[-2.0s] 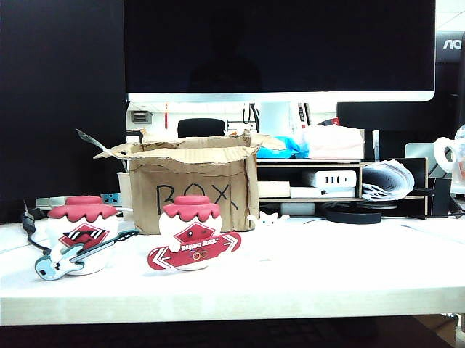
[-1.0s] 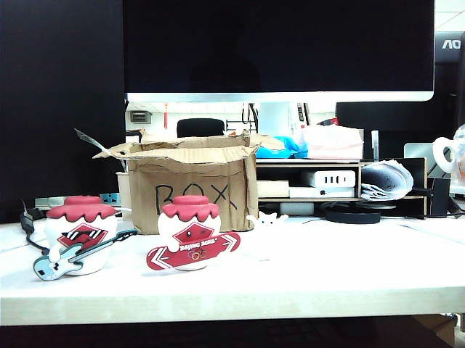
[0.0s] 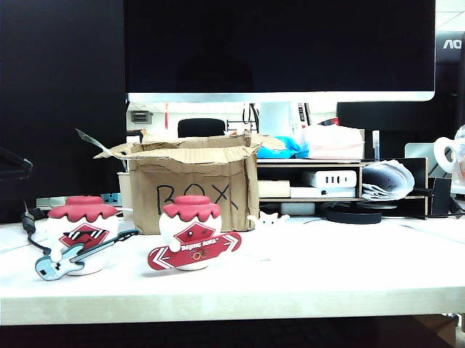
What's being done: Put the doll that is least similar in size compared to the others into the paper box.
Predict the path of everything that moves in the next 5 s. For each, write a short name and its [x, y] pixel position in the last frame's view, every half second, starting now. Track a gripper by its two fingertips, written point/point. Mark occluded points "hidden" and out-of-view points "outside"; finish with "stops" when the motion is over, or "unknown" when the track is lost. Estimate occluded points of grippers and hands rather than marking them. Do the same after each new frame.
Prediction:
robot's left gripper: [39, 174]/[39, 174] [39, 181]/[39, 181] [39, 185]/[39, 185] stops
robot's right gripper: outside outside outside outside [328, 136]/[333, 139] [270, 179]/[317, 197] [251, 191]/[294, 208] [243, 225]/[287, 239] [251, 235]/[285, 241] [263, 237]/[274, 239] [254, 234]/[280, 239]

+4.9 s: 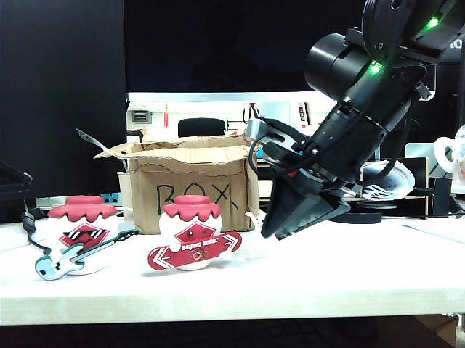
small white cat doll: [264, 234] [264, 235] [263, 236] [261, 236] [261, 237] [259, 179] [244, 79] [209, 75] [198, 111] hidden hidden
robot's left gripper: [39, 187]/[39, 187] [39, 187]/[39, 187] [39, 187]/[39, 187] [39, 187]/[39, 187] [39, 187]/[39, 187] [39, 187]/[39, 187] [39, 187]/[39, 187] [30, 187]/[30, 187] stops
robot's right gripper: [262, 236]/[274, 239] [247, 224]/[273, 229] [245, 238]/[271, 242] [242, 240]/[258, 242] [246, 240]/[254, 241] [243, 202]/[251, 204] [229, 78]/[237, 82] [196, 61]/[203, 65] [186, 111]/[193, 114] [182, 113]/[192, 116] [217, 100]/[217, 100]

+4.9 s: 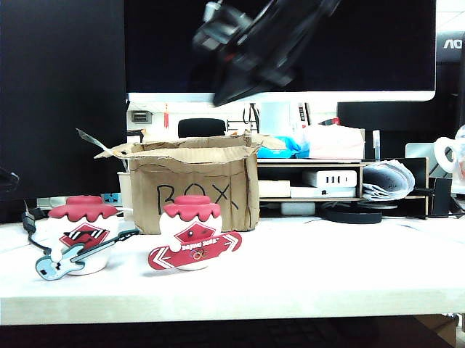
robot's left gripper: [27, 187]/[27, 187] outside outside outside outside stops
robot's right gripper: [209, 103]/[210, 103] [289, 29]/[290, 29] outside outside outside outside outside outside outside outside outside

